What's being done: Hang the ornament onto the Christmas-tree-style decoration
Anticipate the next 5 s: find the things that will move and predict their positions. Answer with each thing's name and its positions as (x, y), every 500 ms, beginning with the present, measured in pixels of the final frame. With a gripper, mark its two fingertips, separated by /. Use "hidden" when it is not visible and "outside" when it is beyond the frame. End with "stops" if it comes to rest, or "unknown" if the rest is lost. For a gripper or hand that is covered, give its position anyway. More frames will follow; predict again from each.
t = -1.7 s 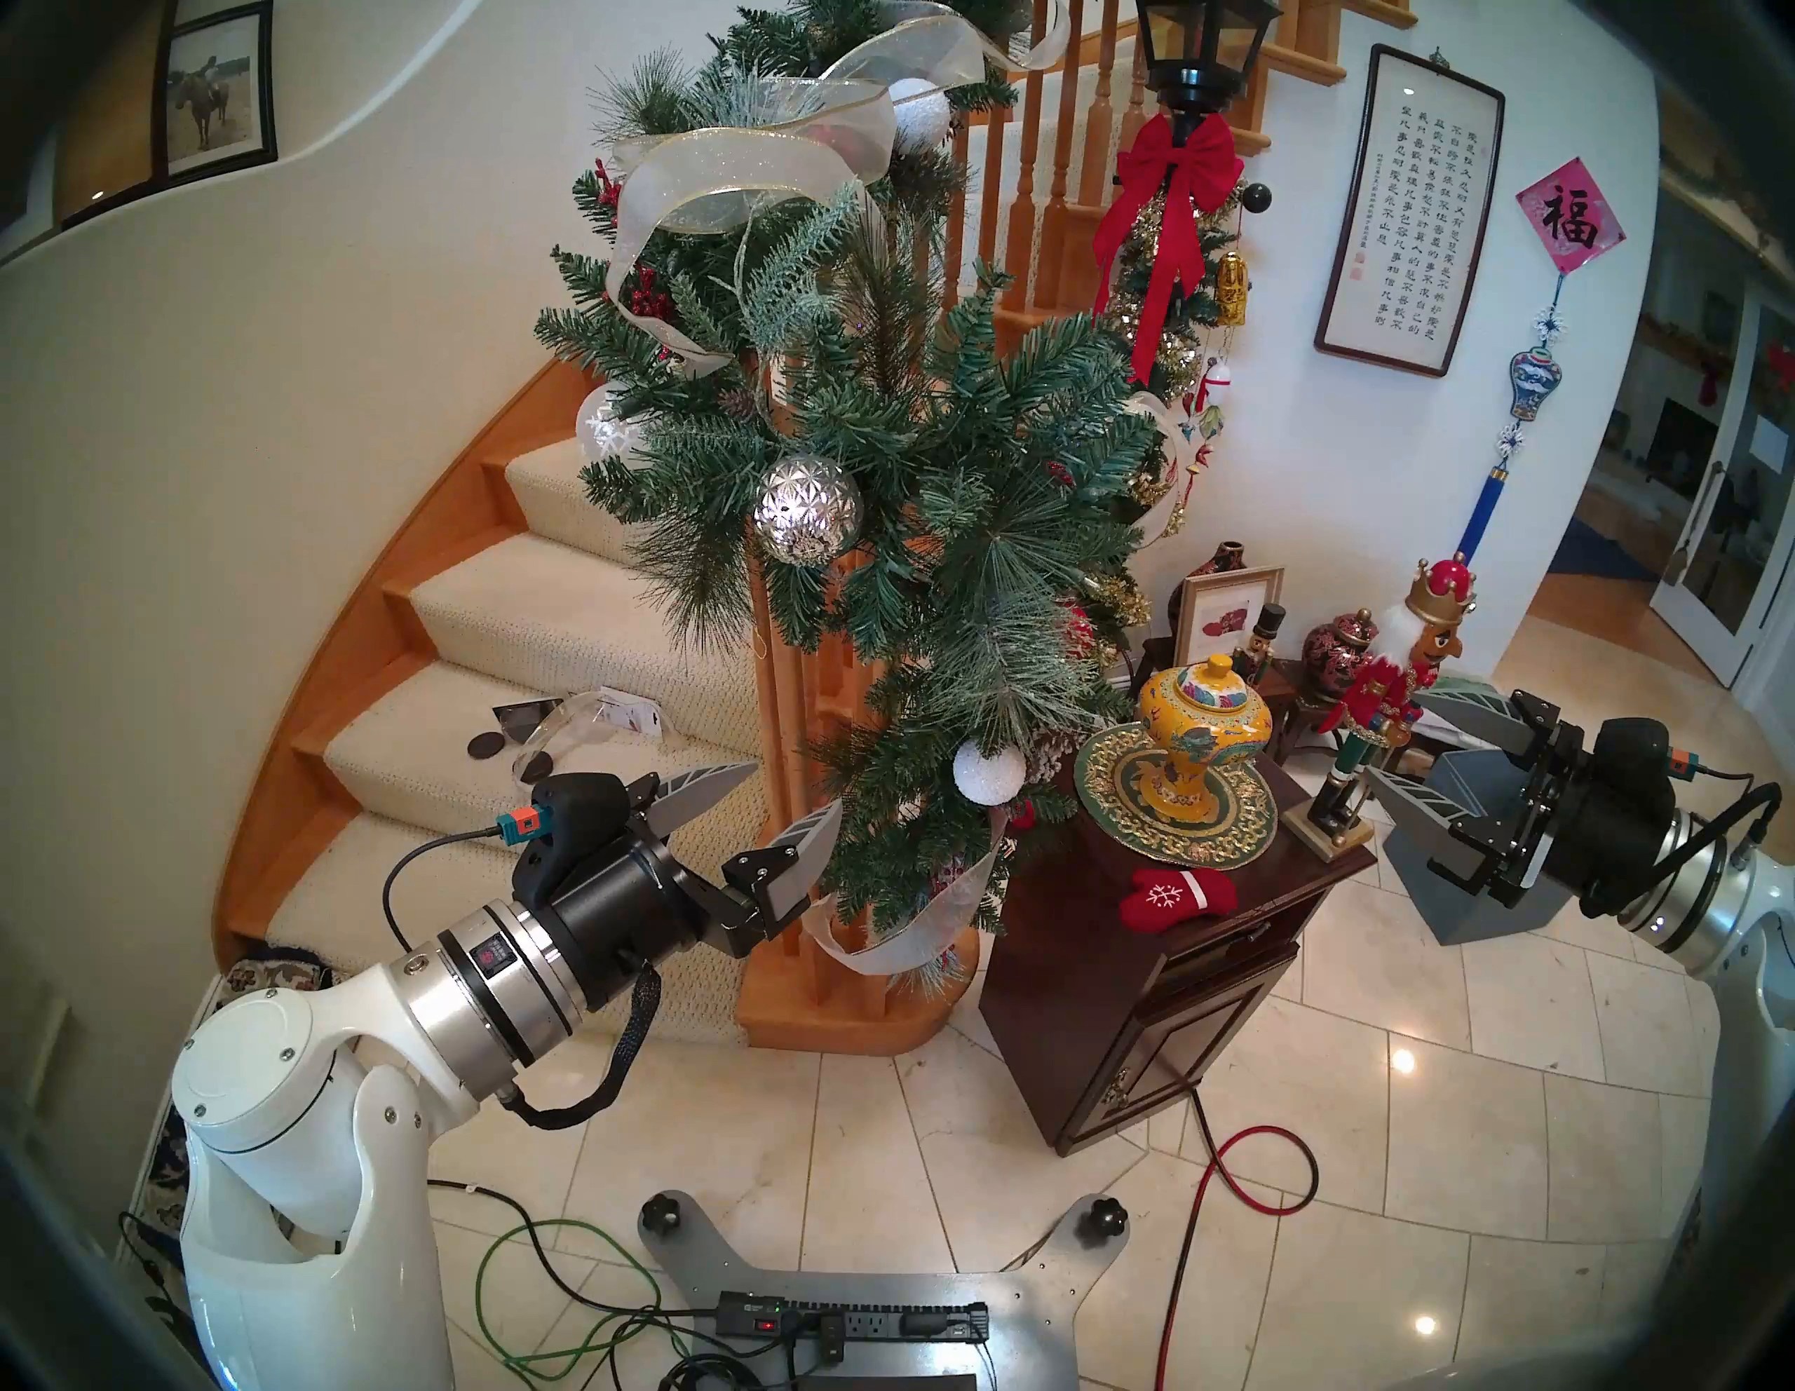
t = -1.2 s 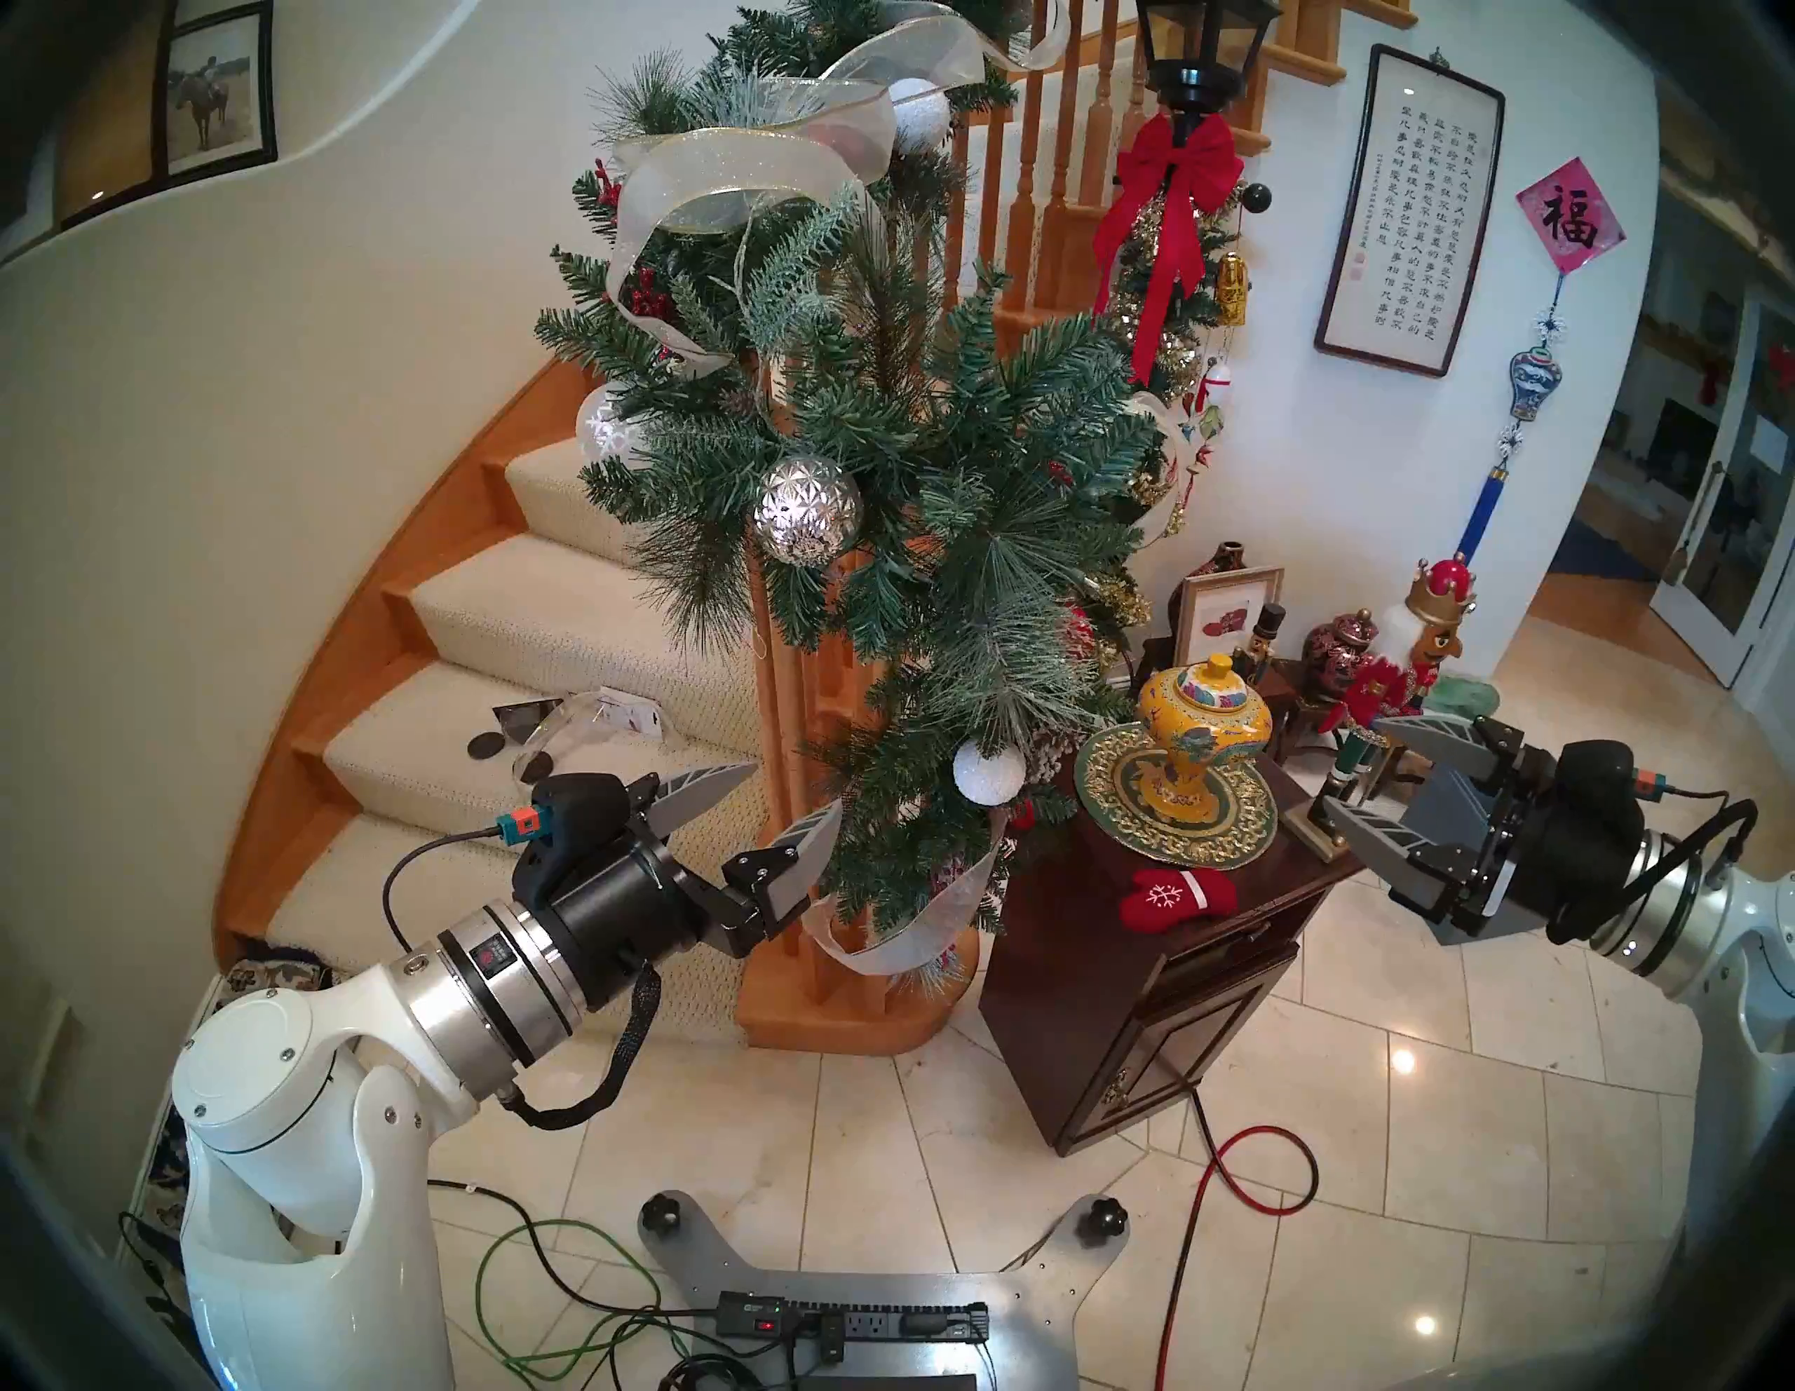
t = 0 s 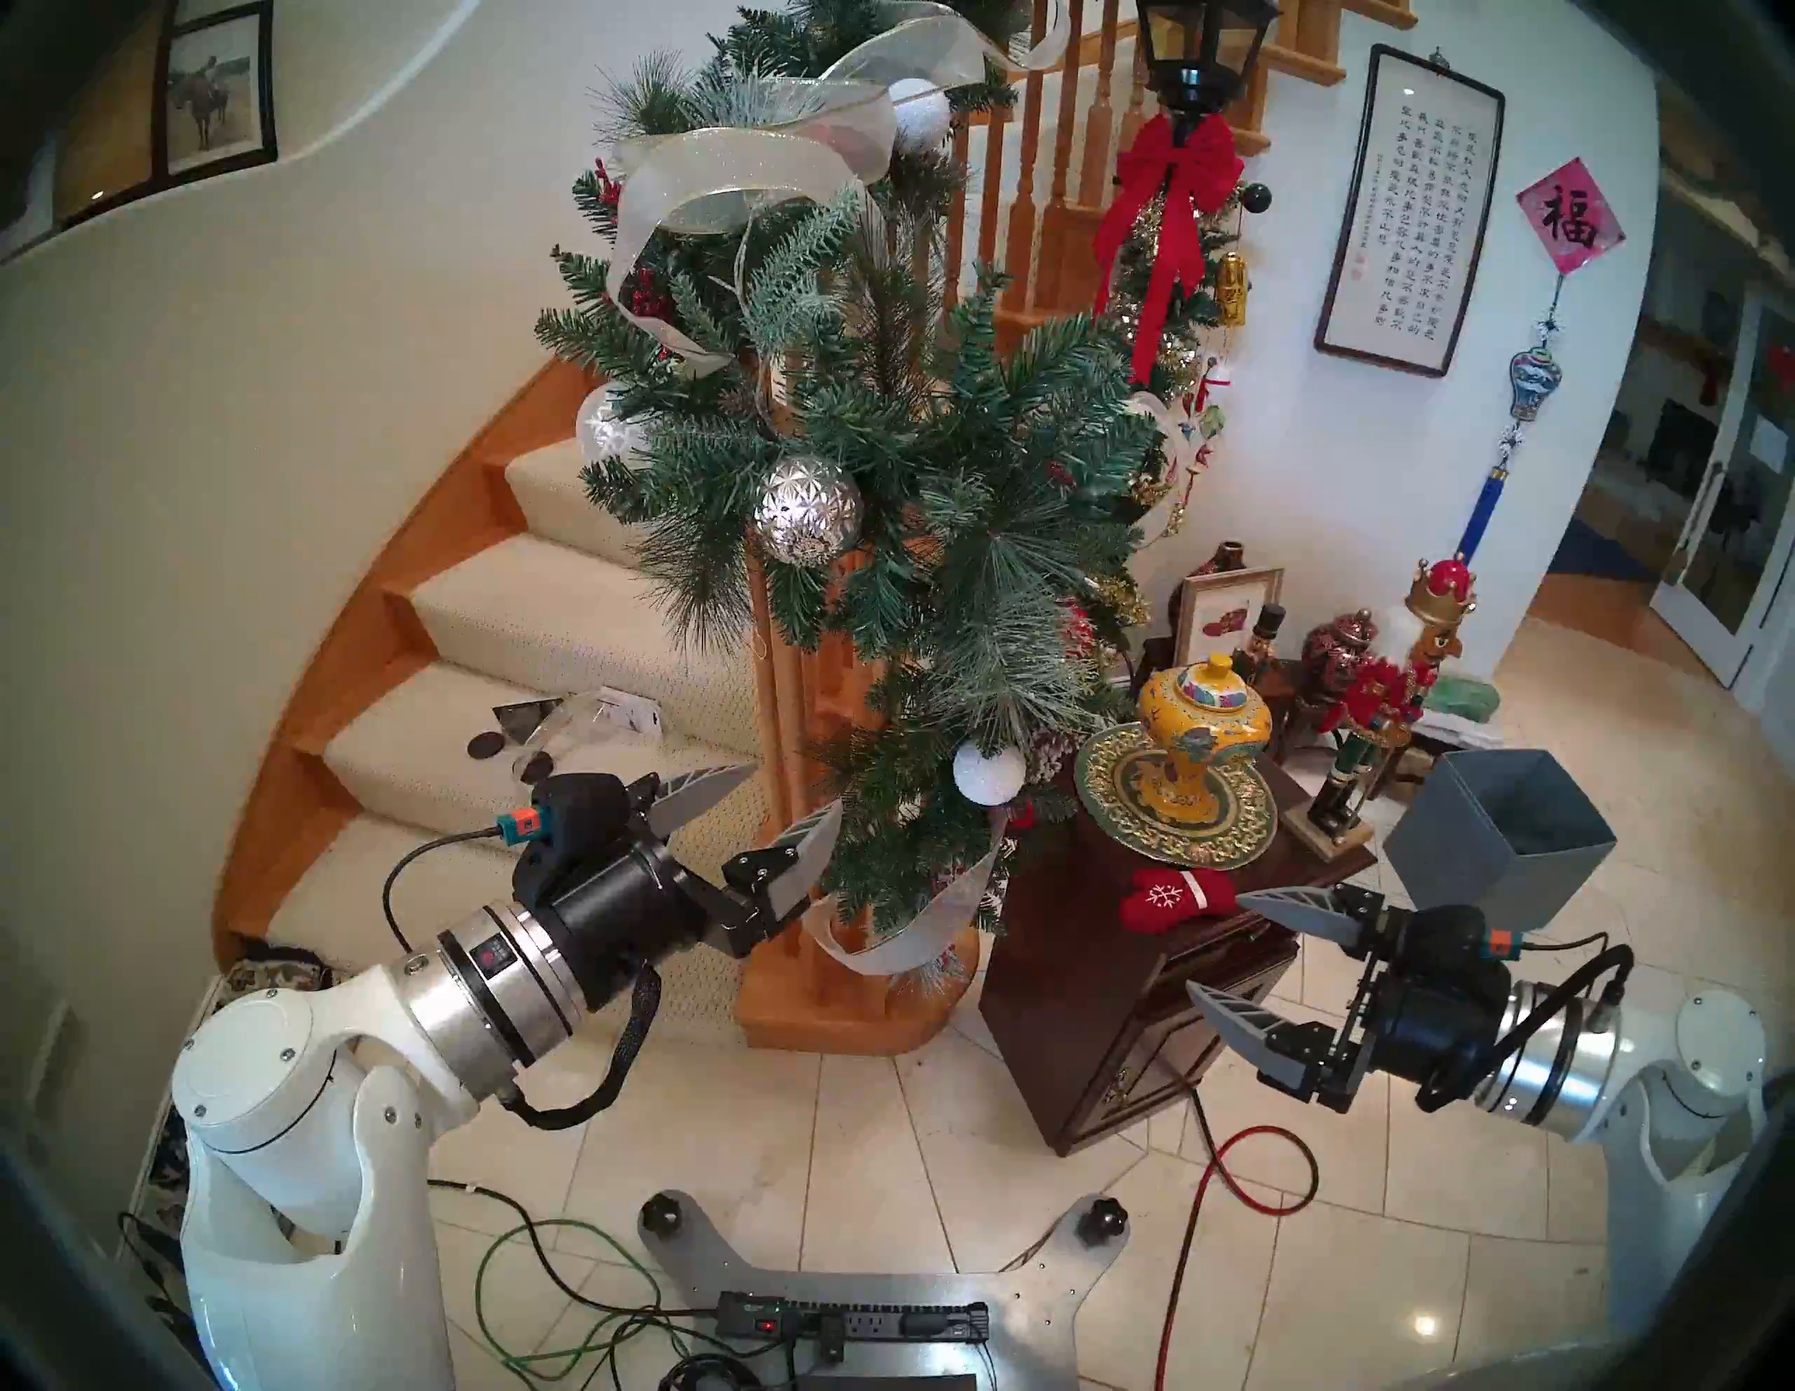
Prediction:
robot's right gripper: (1293, 927)/(1253, 1012) (1260, 935)/(1221, 1009) (1261, 916)/(1220, 974) (1278, 894)/(1224, 930) (1312, 879)/(1251, 899) (1310, 901)/(1249, 912) (1305, 917)/(1244, 927) (1301, 917)/(1241, 928) (1300, 917)/(1240, 928) (1299, 927)/(1239, 939) (1315, 951)/(1254, 955)

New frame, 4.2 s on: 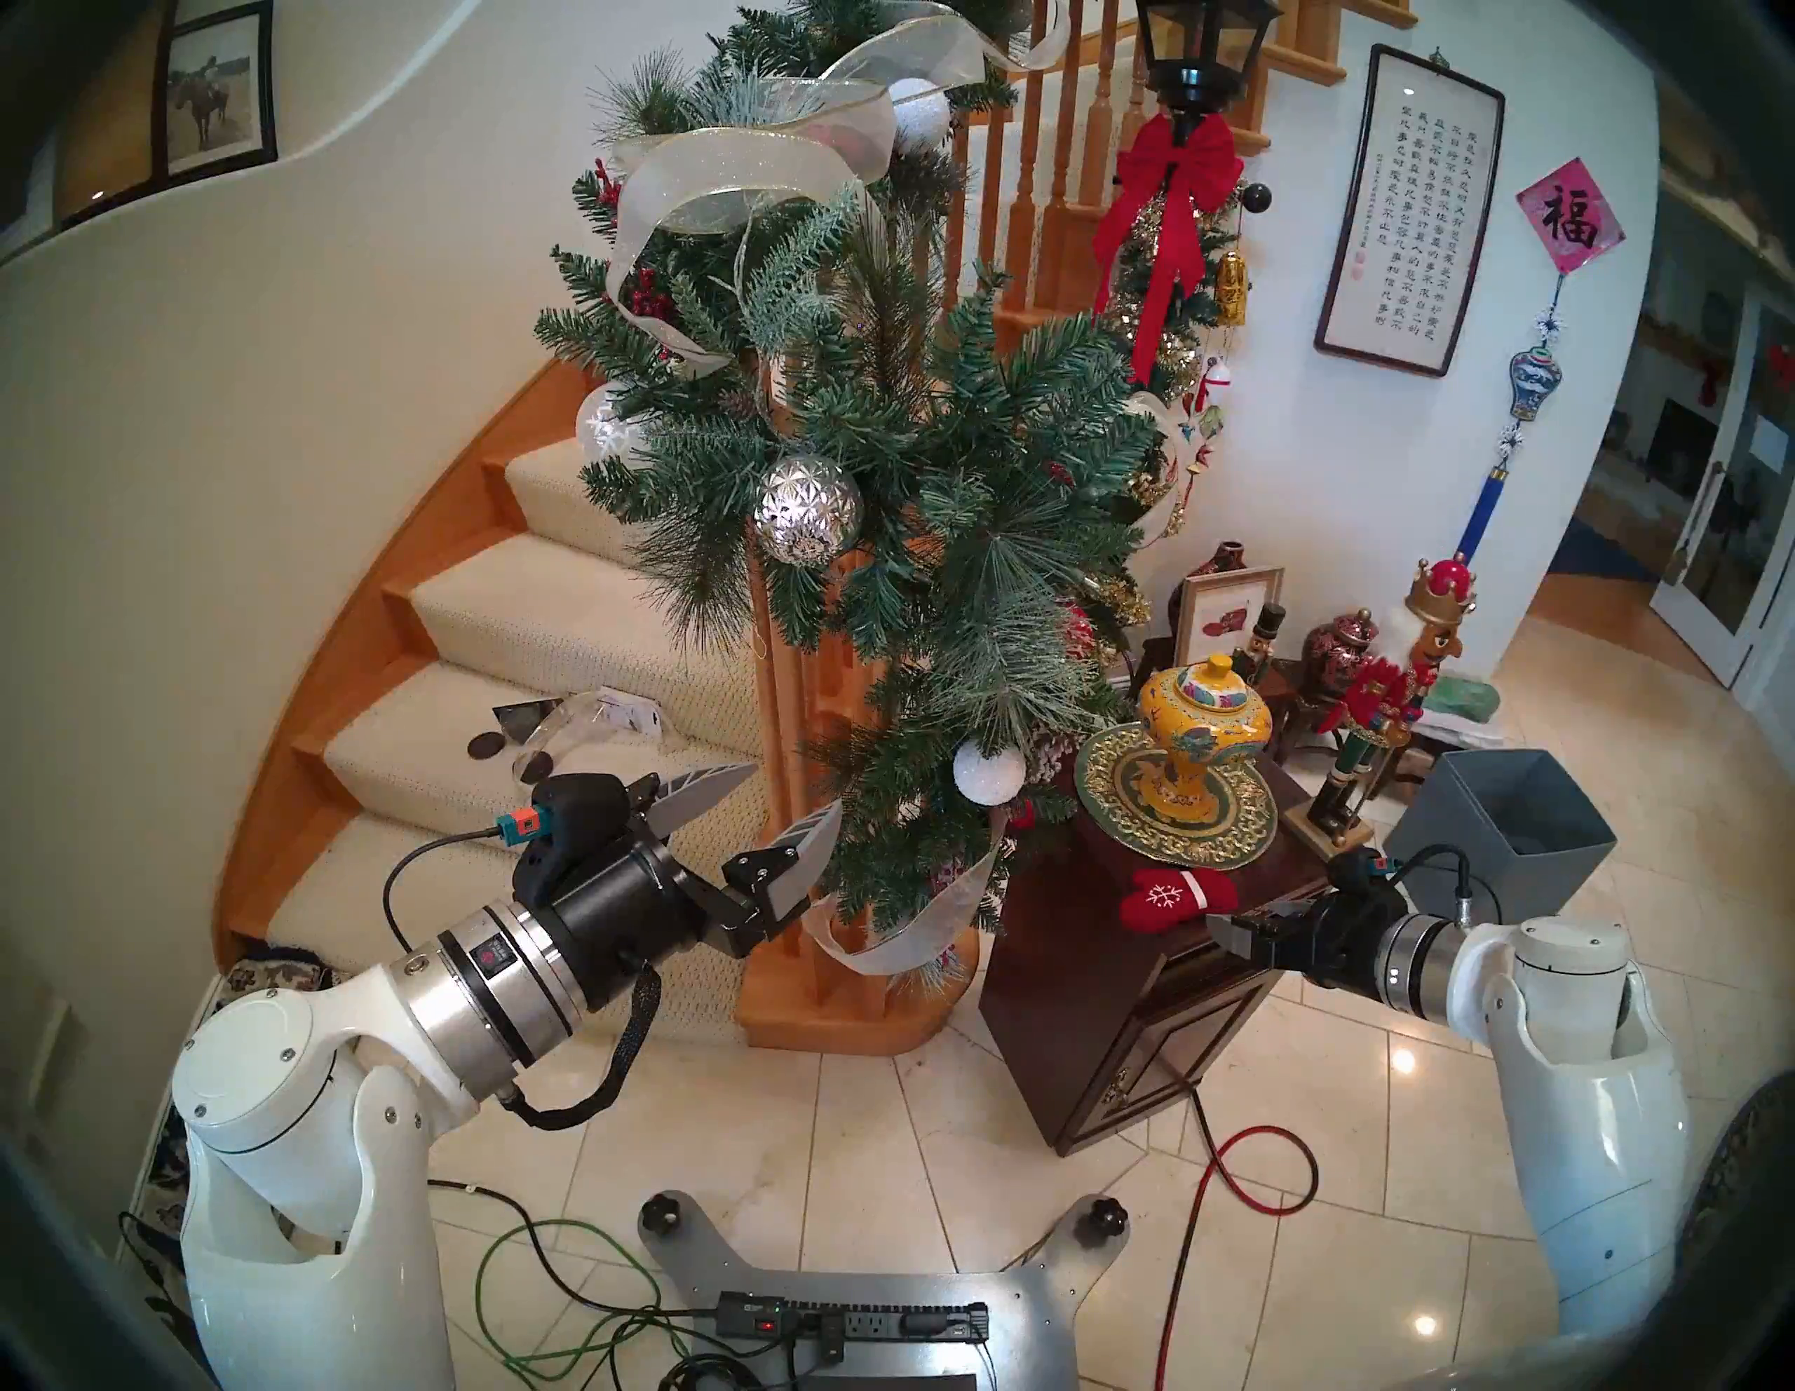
robot's right gripper: (1300, 917)/(1240, 928) (1305, 957)/(1244, 965) (1319, 940)/(1262, 936) (1324, 931)/(1275, 913) (1323, 946)/(1275, 920) (1317, 956)/(1270, 924) (1303, 941)/(1258, 906) (1303, 932)/(1259, 895) (1305, 932)/(1261, 894) (1299, 936)/(1254, 898) (1288, 942)/(1244, 904)

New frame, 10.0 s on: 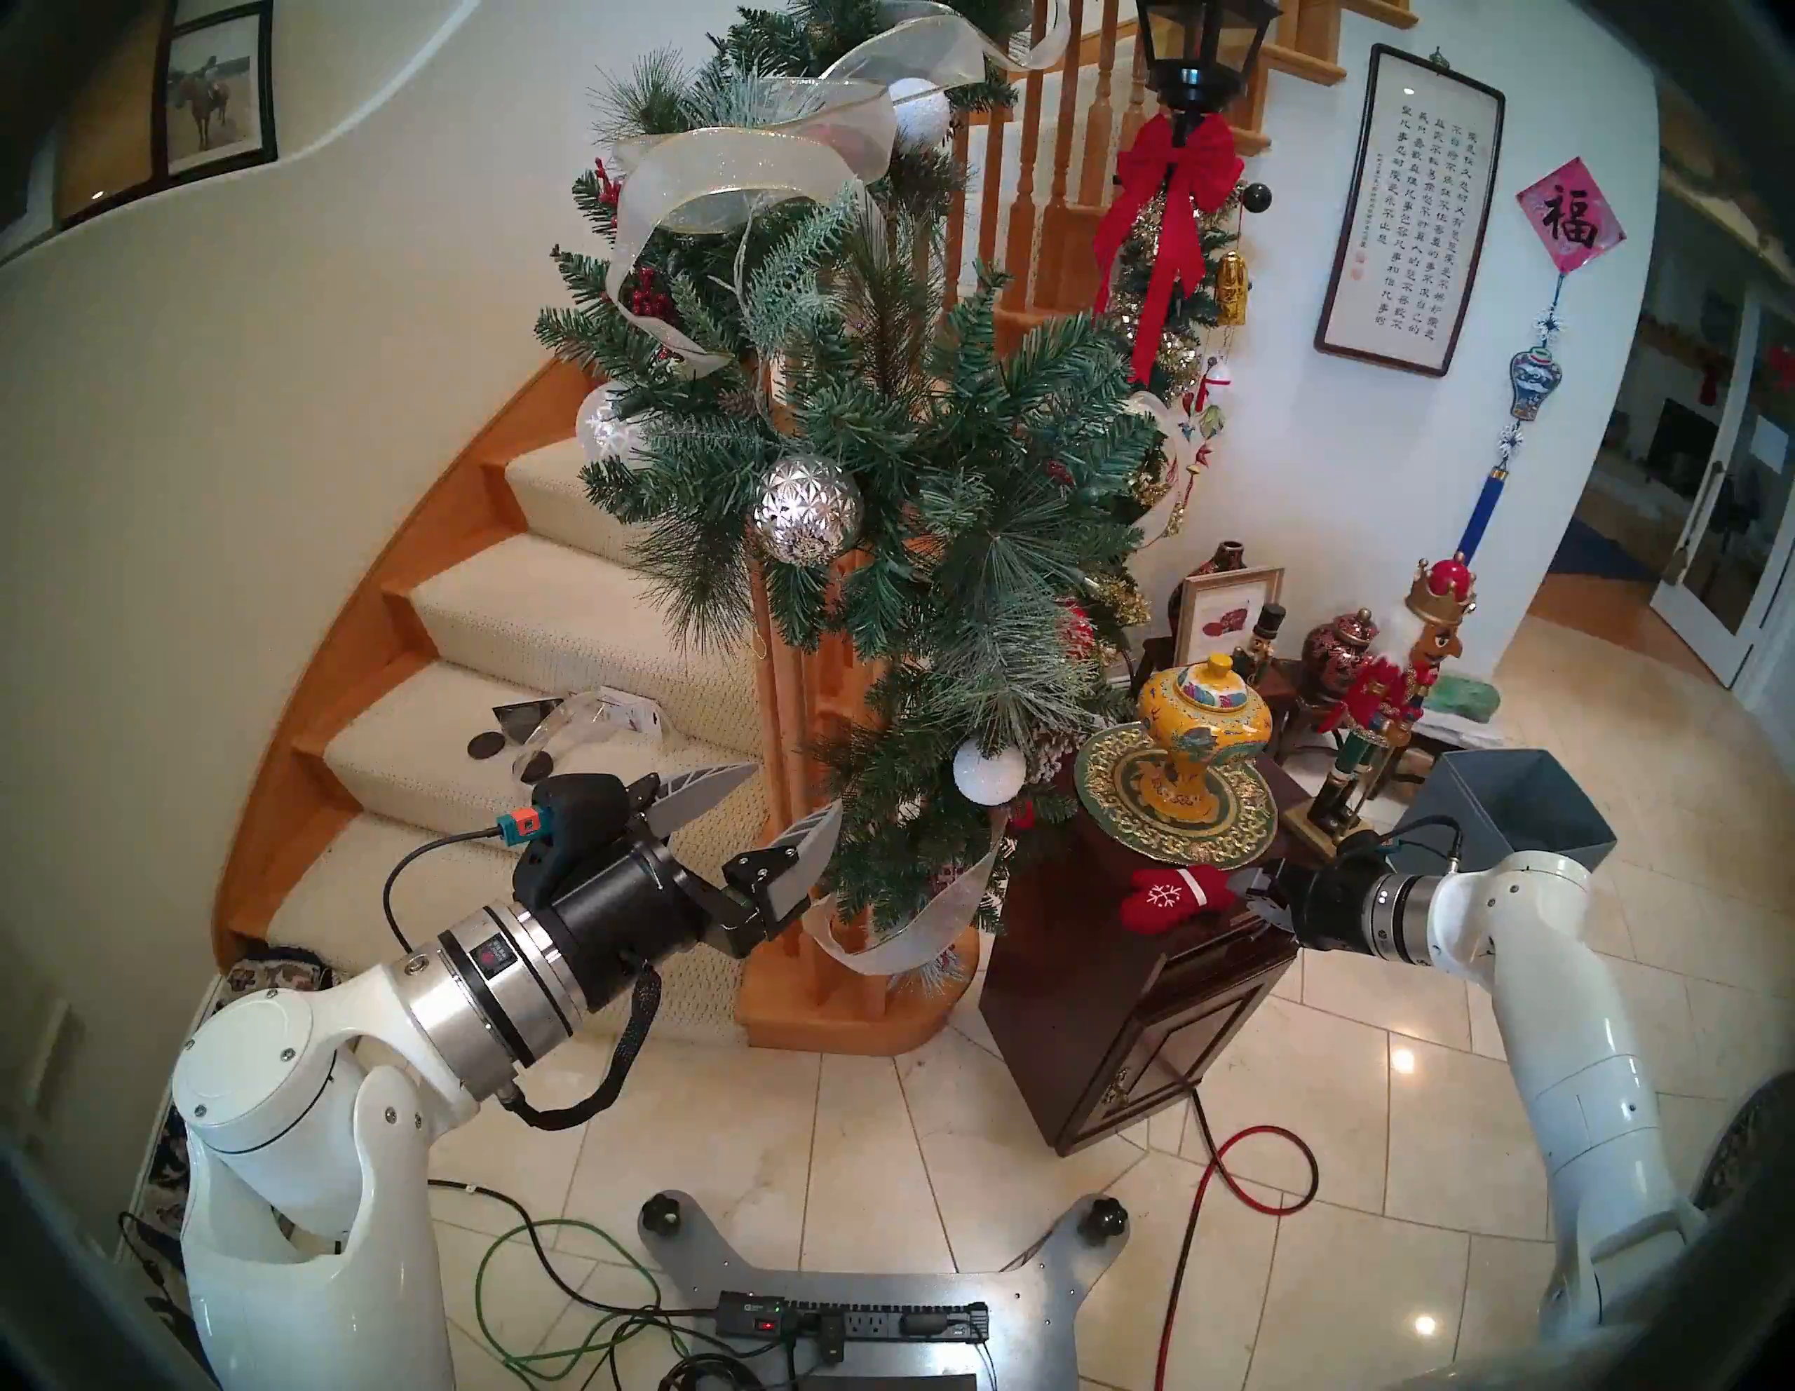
red mitten ornament: (1175, 897) (1175, 896) (1175, 896) (1175, 895) (1175, 895) (1187, 920) (1199, 945) (1204, 942) (1212, 916) (1234, 899) (1235, 886)
robot's right gripper: (1280, 910)/(1255, 888) (1283, 912)/(1258, 889) (1284, 911)/(1260, 887) (1291, 909)/(1267, 884) (1291, 900)/(1270, 878) (1286, 895)/(1276, 885) (1287, 890)/(1285, 889) (1296, 886)/(1295, 885) (1312, 859)/(1311, 858) (1343, 854)/(1342, 853) (1346, 847)/(1345, 846)

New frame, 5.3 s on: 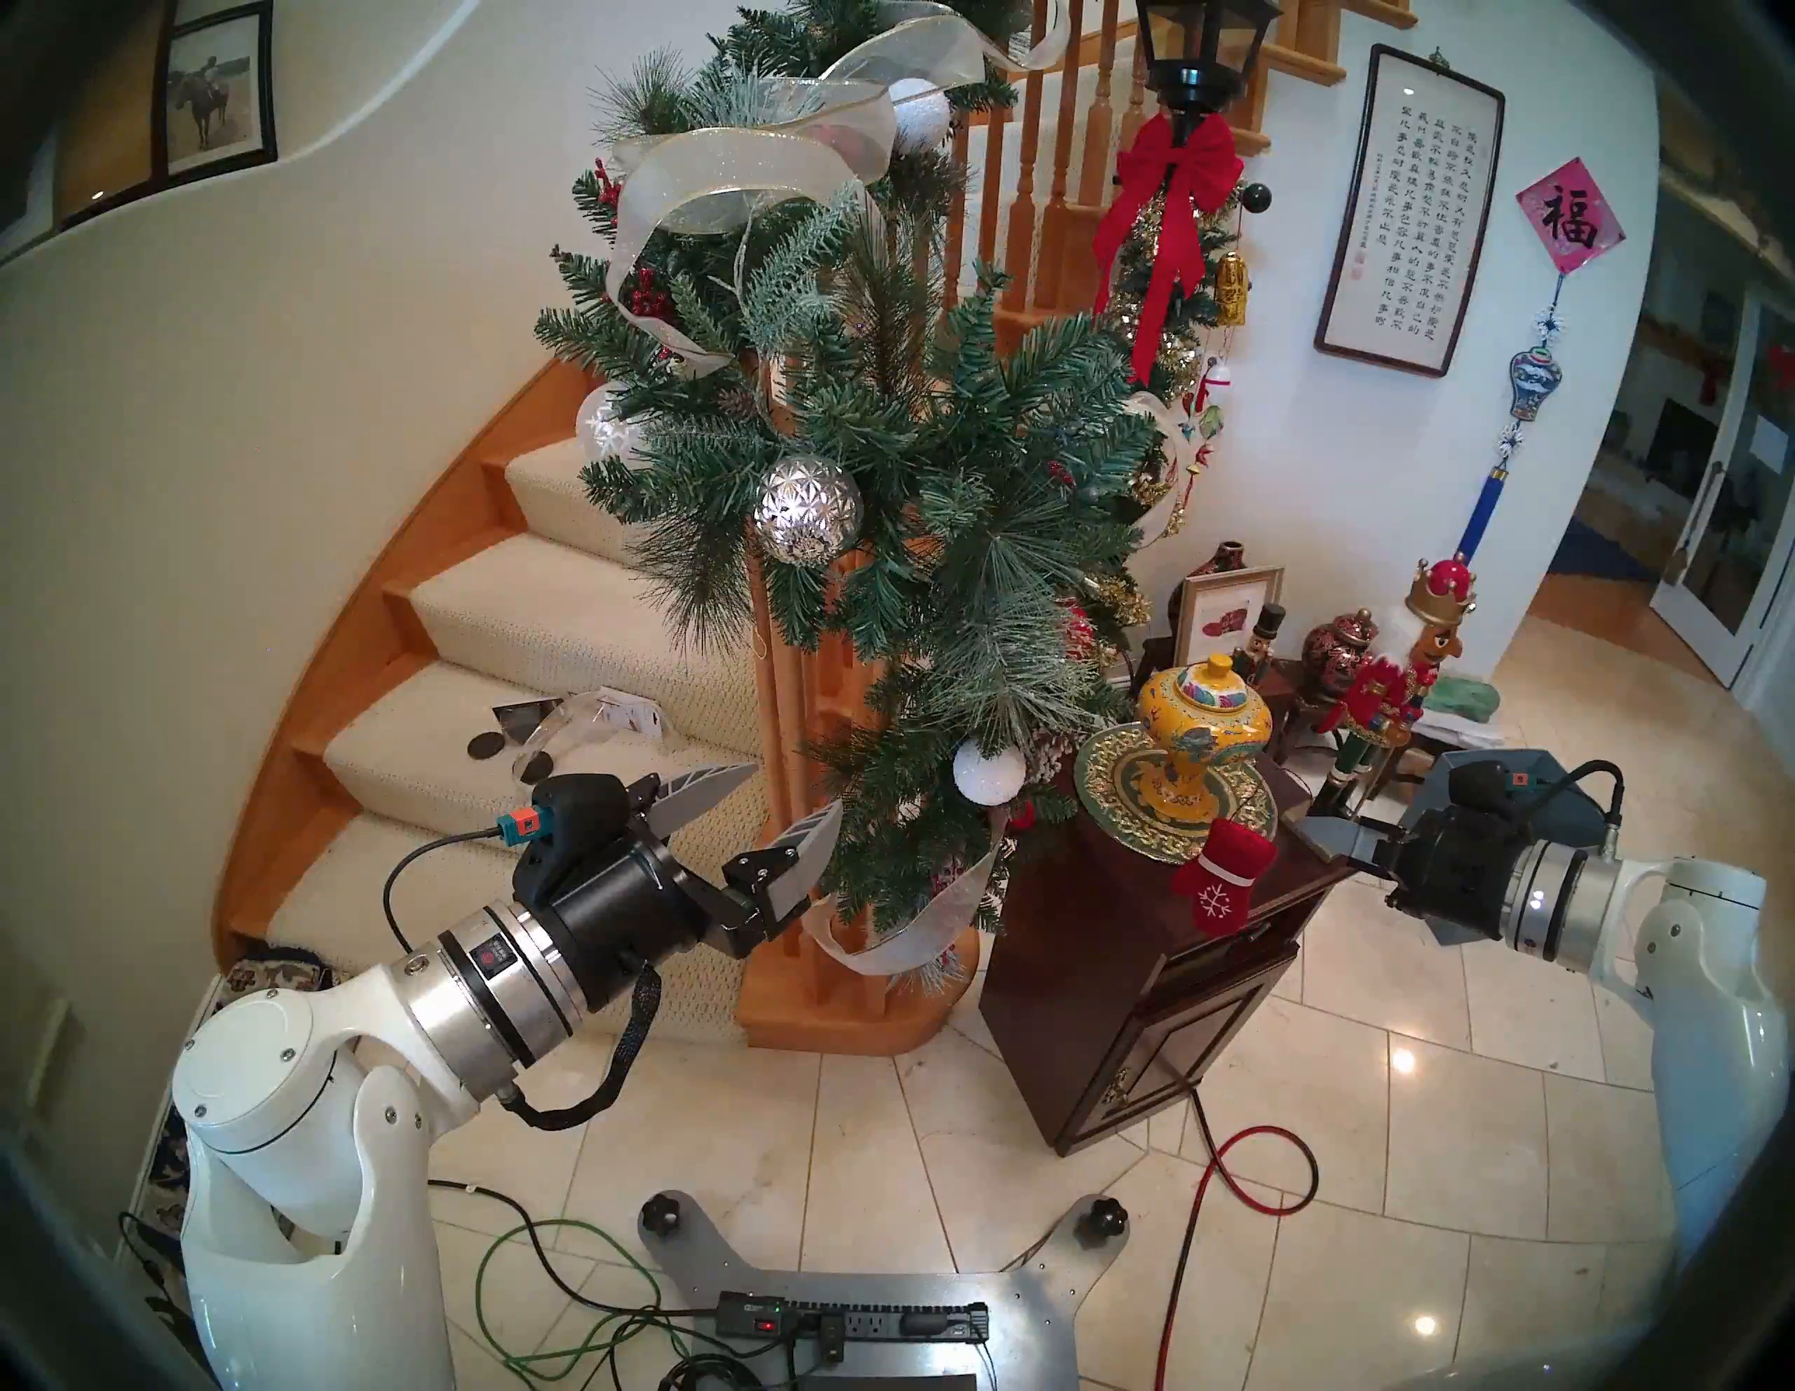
red mitten ornament: (1223, 878) (1218, 885) (1203, 889) (1173, 889) (1142, 889) (1129, 886) (1122, 892) (1109, 908) (1089, 908) (1070, 900) (1071, 895)
robot's left gripper: (708, 795)/(790, 838) (708, 795)/(790, 838) (708, 795)/(790, 838) (708, 795)/(790, 838) (709, 796)/(791, 839) (740, 805)/(819, 865) (777, 850)/(849, 928) (809, 863)/(875, 941) (859, 850)/(925, 929) (893, 853)/(959, 932) (910, 848)/(977, 924)
robot's right gripper: (1346, 838)/(1345, 838) (1352, 835)/(1351, 836) (1344, 829)/(1343, 830) (1307, 825)/(1306, 826) (1271, 823)/(1270, 824) (1270, 811)/(1269, 812) (1274, 816)/(1274, 816) (1262, 827)/(1262, 828) (1227, 827)/(1227, 828) (1205, 816)/(1205, 817) (1202, 808)/(1202, 809)

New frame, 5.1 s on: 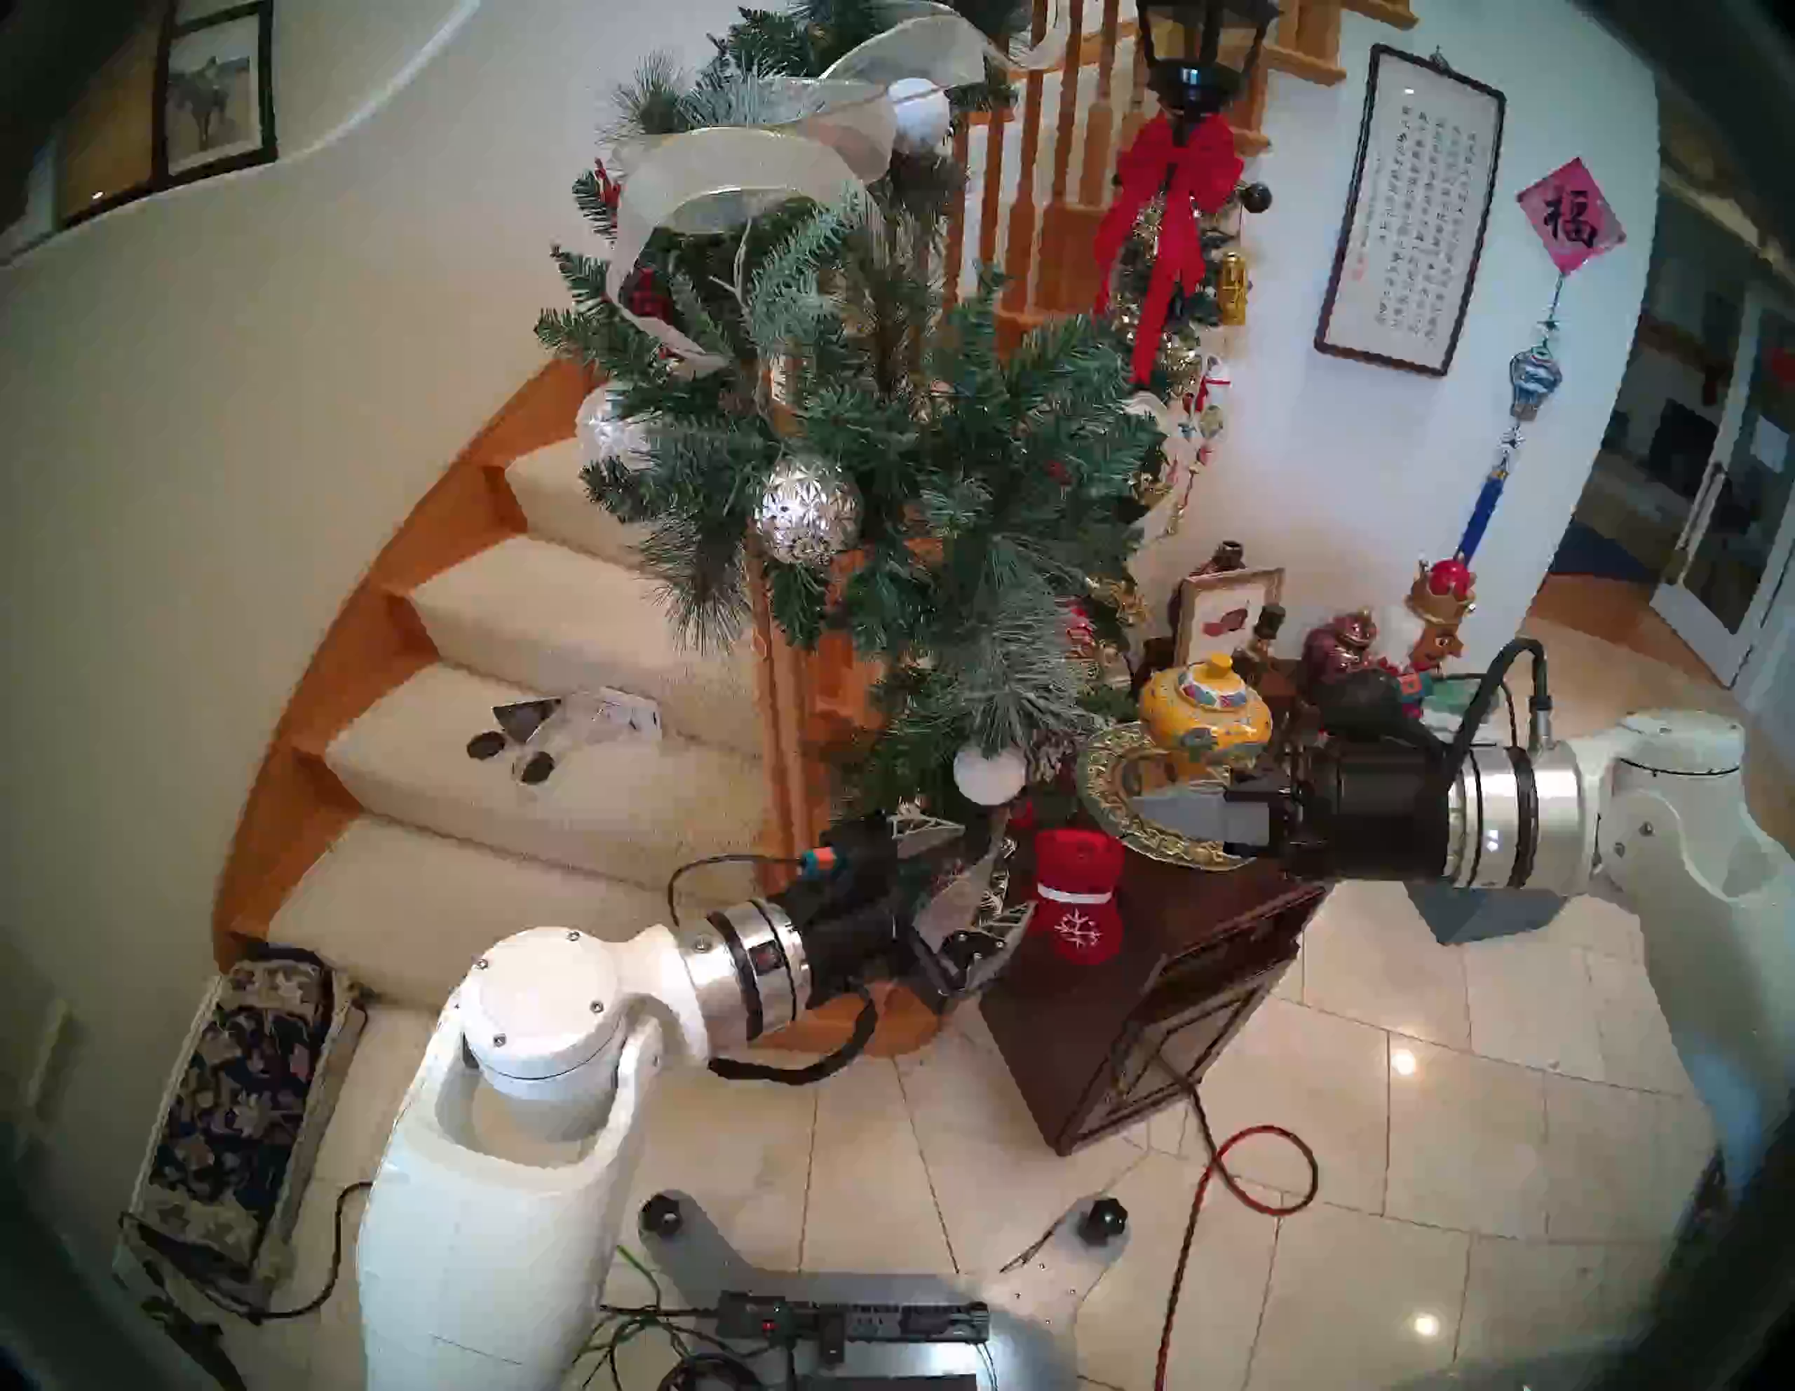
red mitten ornament: (1074, 895) (1102, 903) (1099, 903) (1103, 901) (1106, 900) (1111, 900) (1080, 878) (1069, 864) (1061, 866) (1044, 860) (1007, 845)
robot's left gripper: (919, 845)/(986, 921) (952, 844)/(1022, 920) (979, 873)/(1048, 957) (982, 869)/(1052, 952) (968, 860)/(1036, 937) (1004, 869)/(1072, 950) (1002, 859)/(1070, 938) (1009, 871)/(1035, 901) (1013, 889)/(1015, 892) (999, 887)/(1002, 890) (958, 871)/(960, 873)
robot's right gripper: (1202, 808)/(1201, 809) (1204, 804)/(1204, 805) (1204, 804)/(1204, 805) (1207, 801)/(1207, 803) (1216, 796)/(1216, 798) (1222, 791)/(1222, 792) (1205, 792)/(1205, 793) (1202, 778)/(1202, 779) (1206, 775)/(1206, 777) (1211, 768)/(1214, 801) (1263, 777)/(1249, 804)

